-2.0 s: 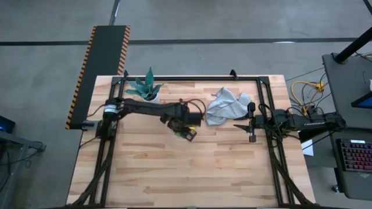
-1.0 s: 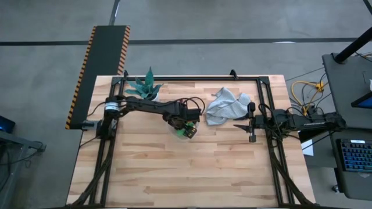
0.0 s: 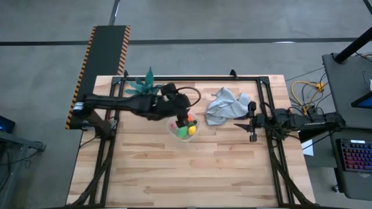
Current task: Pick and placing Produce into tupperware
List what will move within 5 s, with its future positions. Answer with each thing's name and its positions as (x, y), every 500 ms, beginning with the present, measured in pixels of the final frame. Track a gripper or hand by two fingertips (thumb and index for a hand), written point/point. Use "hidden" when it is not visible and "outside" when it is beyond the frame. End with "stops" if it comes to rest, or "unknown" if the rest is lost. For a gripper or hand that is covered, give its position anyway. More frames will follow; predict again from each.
robot's left gripper: (183, 94)/(187, 106) (181, 91)/(185, 104) (177, 88)/(177, 97) (175, 92)/(170, 101) (171, 99)/(164, 107) (169, 100)/(162, 108) (170, 101)/(162, 107) (170, 101)/(162, 106) (170, 102)/(163, 107) (171, 101)/(163, 106) (168, 103)/(165, 105)

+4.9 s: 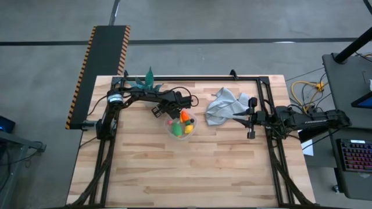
robot's left gripper: (168, 103)/(165, 105) (169, 101)/(166, 103) (171, 98)/(168, 100) (177, 99)/(174, 102) (182, 115)/(179, 117) (184, 116)/(180, 121) (186, 106)/(180, 112) (184, 90)/(178, 95) (183, 95)/(176, 99) (186, 96)/(179, 100) (186, 97)/(180, 101)

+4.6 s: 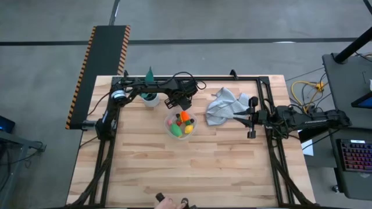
human hand: (185, 204)/(171, 199) (182, 205)/(171, 201) (179, 206)/(171, 204) (177, 207)/(171, 205) (176, 208)/(169, 206) (177, 208)/(168, 207) outside outside outside outside outside
robot's left gripper: (186, 96)/(179, 100) (185, 97)/(180, 101) (183, 100)/(181, 101) (182, 100)/(181, 102) (182, 100)/(182, 100) (184, 97)/(184, 97) (187, 95)/(187, 95) (190, 107)/(190, 107) (181, 117)/(181, 117) (182, 118)/(182, 120) (196, 115)/(195, 121)

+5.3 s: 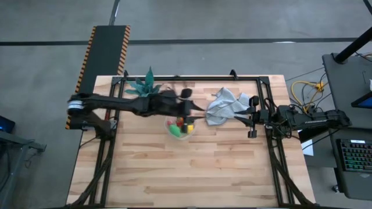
robot's left gripper: (204, 109)/(204, 114) (165, 109)/(165, 109) (138, 110)/(138, 110) (141, 113)/(141, 113) (146, 117)/(146, 117) (146, 116)/(146, 116) (146, 116)/(146, 116) (146, 116)/(146, 116) (147, 117)/(147, 117) (147, 123)/(147, 123) (147, 123)/(147, 123)
robot's right gripper: (234, 116)/(234, 113) (234, 116)/(234, 113) (234, 116)/(234, 113) (234, 116)/(234, 113) (234, 116)/(234, 113) (234, 119)/(234, 116) (233, 119)/(233, 119) (236, 121)/(236, 121) (235, 124)/(235, 124) stops

